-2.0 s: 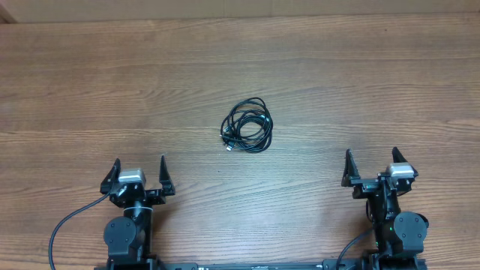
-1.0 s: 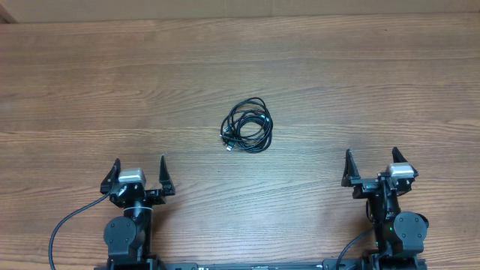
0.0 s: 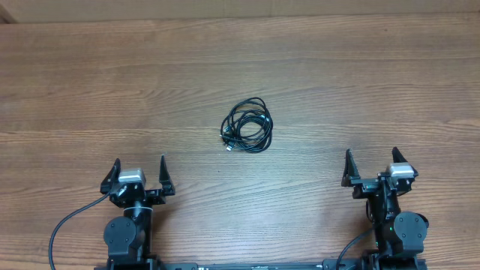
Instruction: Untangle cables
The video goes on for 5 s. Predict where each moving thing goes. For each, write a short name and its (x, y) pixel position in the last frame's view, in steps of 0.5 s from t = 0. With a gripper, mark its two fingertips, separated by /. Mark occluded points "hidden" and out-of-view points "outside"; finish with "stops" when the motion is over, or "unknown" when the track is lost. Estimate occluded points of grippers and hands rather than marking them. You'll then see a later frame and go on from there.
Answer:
robot's left gripper: (120, 161)/(160, 157) (120, 161)/(160, 157) (120, 161)/(160, 157) (120, 161)/(160, 156) (137, 144)/(179, 156) (138, 117)/(181, 129) (183, 91)/(219, 101) (202, 109)/(244, 110) (202, 110)/(242, 112) (201, 119)/(238, 119) (200, 120)/(236, 116)
robot's right gripper: (350, 151)/(392, 149) (350, 151)/(392, 149) (350, 151)/(392, 149) (350, 151)/(392, 149) (350, 151)/(392, 149) (350, 151)/(392, 149) (350, 151)/(392, 149) (350, 151)/(392, 149) (350, 151)/(392, 149) (350, 151)/(391, 149) (313, 204)/(338, 162)

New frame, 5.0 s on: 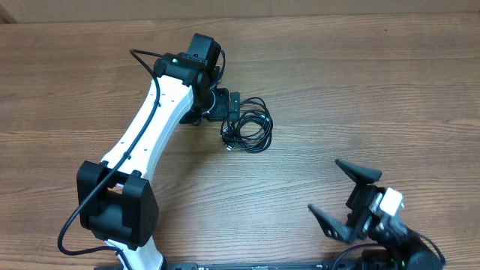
short black USB cable: (247, 124) (247, 124) (247, 124) (247, 124) (247, 124) (247, 124) (247, 124) (247, 124) (247, 124) (246, 120) (245, 110)
robot's left gripper: (200, 120)/(236, 116) (204, 121)/(239, 117) (207, 121)/(242, 117) (198, 120)/(233, 111) (168, 127)/(202, 114) (159, 126)/(194, 112) stops
robot's right gripper: (313, 204)/(338, 162) (337, 185)/(376, 146) (327, 141)/(339, 113) (291, 124)/(322, 128) (263, 117)/(283, 122) (262, 112)/(275, 119) (258, 113)/(269, 119) (263, 116)/(275, 122) (256, 119)/(265, 123) (260, 125)/(260, 125) (252, 81)/(252, 81)

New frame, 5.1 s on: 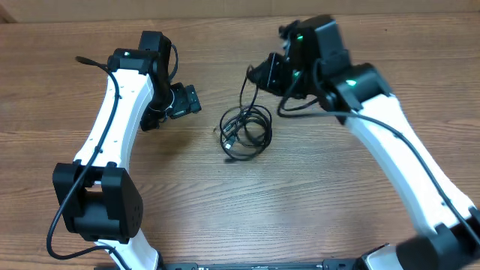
short black USB cable: (245, 108) (252, 77) (300, 54) (303, 63) (289, 67) (274, 64) (265, 61) stops
black cable with silver plugs: (247, 130) (245, 133) (253, 127) (260, 129) stops
thin black cable: (245, 137) (234, 159) stops
robot's left gripper: (159, 126)/(194, 112) (159, 126)/(194, 112) (159, 126)/(194, 112) (160, 126)/(194, 111) (189, 141)/(217, 116) (239, 116)/(261, 86) (252, 108)/(266, 75) (247, 98)/(256, 69) (250, 102)/(261, 78) (254, 99)/(263, 79) (258, 90)/(260, 85)
robot's right gripper: (253, 72)/(253, 72) (272, 20)/(272, 20) outside (371, 9)/(371, 9) (331, 11)/(331, 11) (303, 1)/(303, 1) (286, 13)/(286, 13) (300, 3)/(300, 3) stops

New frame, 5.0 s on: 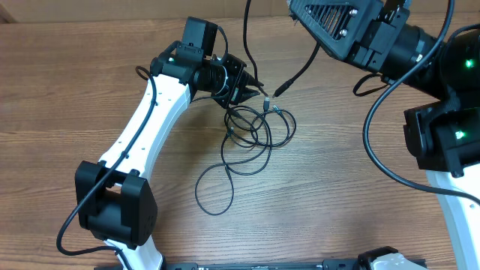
short black USB cable: (265, 60) (273, 55) (261, 59) (238, 69) (193, 80) (146, 121) (138, 137) (139, 133) (141, 135) (144, 132) (148, 128)
robot's left gripper: (258, 91)/(261, 85) (260, 75)/(260, 75) (266, 14)/(266, 14) outside outside (70, 44)/(70, 44) (78, 86)/(83, 79) (94, 116)/(122, 90) (114, 127)/(131, 113) (123, 135)/(141, 126) (134, 130)/(135, 130)
robot's right gripper: (298, 4)/(298, 4) (308, 14)/(308, 14) (362, 42)/(367, 56) (378, 75)/(403, 109) (354, 119)/(384, 148) (337, 138)/(365, 164) (333, 149)/(360, 175) (333, 146)/(359, 172) stops

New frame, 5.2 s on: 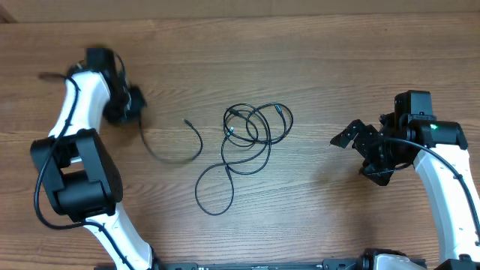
short black USB cable: (150, 126) (143, 46) (191, 43) (201, 43) (191, 38) (118, 51) (79, 60) (72, 62) stops
robot's left gripper: (140, 111)/(140, 111) outside outside outside outside outside (15, 67)/(36, 41) (44, 92)/(64, 67) (99, 73)/(120, 58) (111, 80)/(111, 80) (100, 82)/(101, 82)

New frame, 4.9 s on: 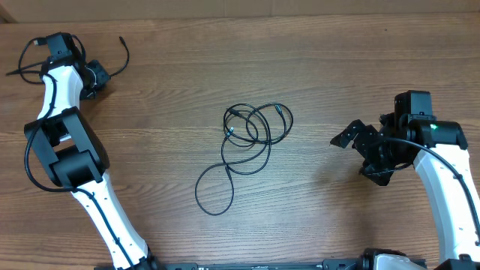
black cable with silver plugs: (257, 127) (257, 127) (257, 127) (257, 127) (257, 127) (257, 127) (257, 127) (259, 124) (271, 96) (286, 71) (341, 34)
thin black cable: (235, 157) (235, 157) (235, 157) (235, 157) (235, 157) (235, 157) (235, 157) (236, 156) (240, 149) (253, 139) (275, 111)
robot's left gripper: (101, 84)/(101, 84) (99, 76)/(101, 75) (95, 60)/(109, 49) (173, 66)/(193, 47) (209, 83)/(239, 88) (232, 91)/(249, 105) (238, 112)/(243, 117) (247, 101)/(247, 101) (268, 56)/(269, 57) outside outside
robot's right gripper: (333, 144)/(359, 170) (333, 147)/(359, 174) (333, 148)/(359, 174) (333, 147)/(359, 172) (331, 148)/(359, 171) (313, 151)/(343, 169) (311, 149)/(340, 167) (311, 148)/(340, 167) stops

